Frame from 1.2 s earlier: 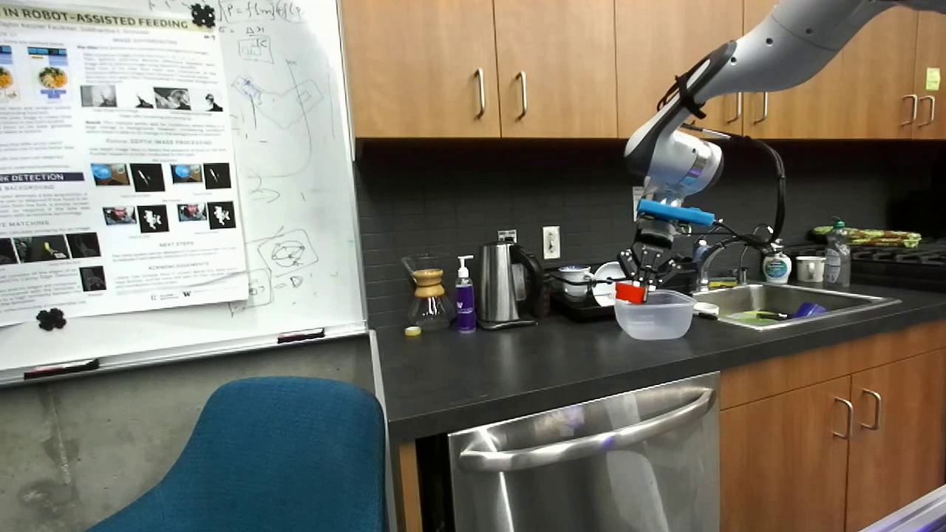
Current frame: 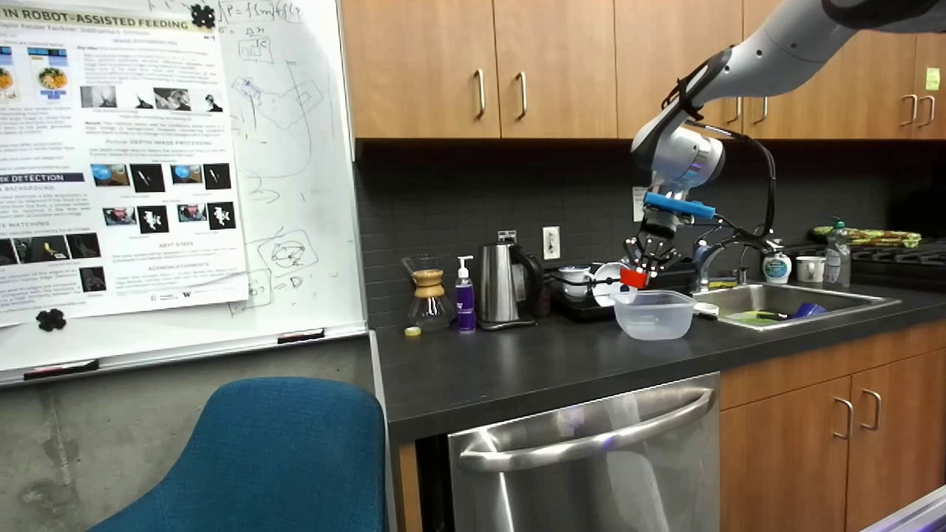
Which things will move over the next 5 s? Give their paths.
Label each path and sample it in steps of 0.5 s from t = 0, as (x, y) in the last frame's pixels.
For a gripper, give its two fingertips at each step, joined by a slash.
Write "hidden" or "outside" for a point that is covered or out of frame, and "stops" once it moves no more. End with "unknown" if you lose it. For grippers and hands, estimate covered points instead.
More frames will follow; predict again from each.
red block: (634, 278) (633, 270) (639, 259) (641, 252) (641, 251) (641, 251) (641, 252) (640, 258) (638, 283) (636, 308) (637, 319)
gripper: (643, 288)/(640, 287) (642, 280)/(639, 279) (649, 266)/(646, 266) (651, 260)/(649, 259) (651, 260)/(648, 259) (651, 260)/(648, 259) (651, 260)/(648, 259) (651, 262)/(648, 261) (651, 262)/(648, 261) (654, 264)/(642, 260) (656, 264)/(638, 259)

